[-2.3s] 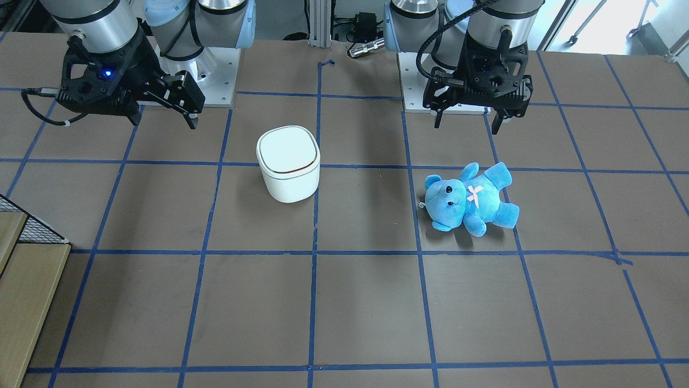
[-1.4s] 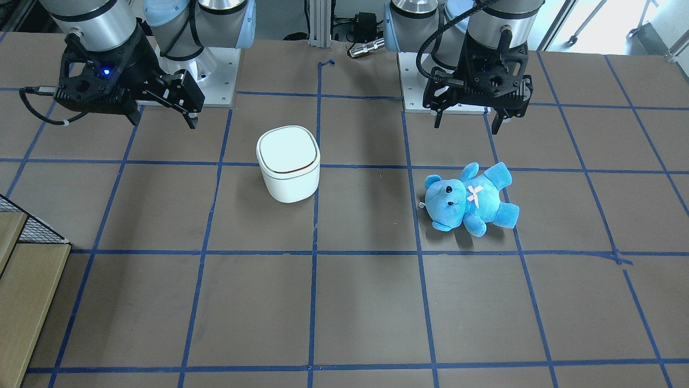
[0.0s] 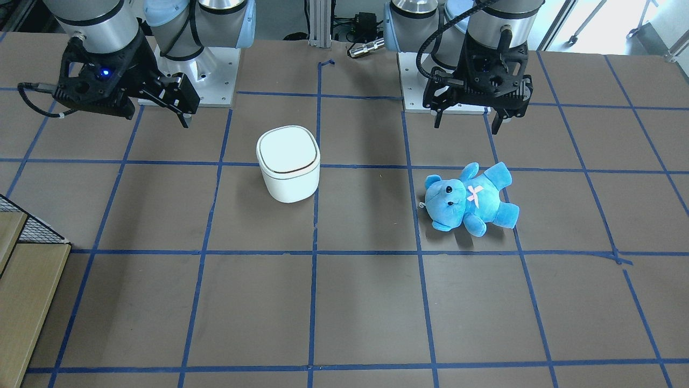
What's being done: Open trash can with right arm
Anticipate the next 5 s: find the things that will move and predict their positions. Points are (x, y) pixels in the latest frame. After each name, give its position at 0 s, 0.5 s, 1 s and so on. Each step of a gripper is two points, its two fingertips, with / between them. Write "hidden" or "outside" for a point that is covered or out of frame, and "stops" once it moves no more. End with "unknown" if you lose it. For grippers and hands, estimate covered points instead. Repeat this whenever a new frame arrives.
robot's right gripper: (185, 123)/(133, 114) (185, 123)/(133, 115) (186, 123)/(134, 115) (187, 124)/(136, 115) (188, 125)/(140, 117) (198, 130)/(188, 129) (227, 136)/(227, 136) (251, 147)/(251, 147) (260, 152)/(260, 152) stops

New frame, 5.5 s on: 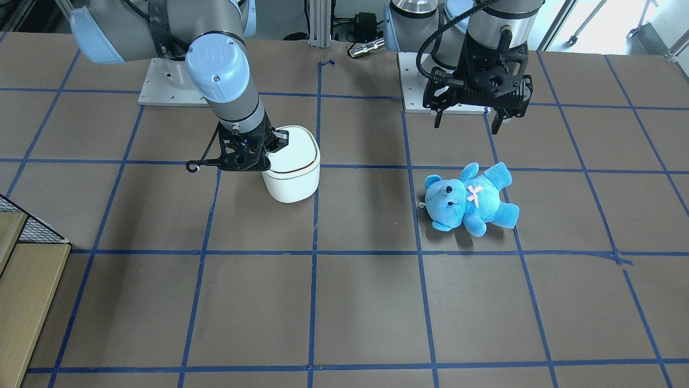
robot's right gripper: (263, 155)/(263, 155) (263, 155)/(263, 155) (263, 156)/(263, 156) (263, 155)/(262, 155) (257, 160)/(219, 155) (226, 156)/(175, 154) (189, 152)/(135, 151) (181, 143)/(127, 142) (185, 134)/(131, 134) stops

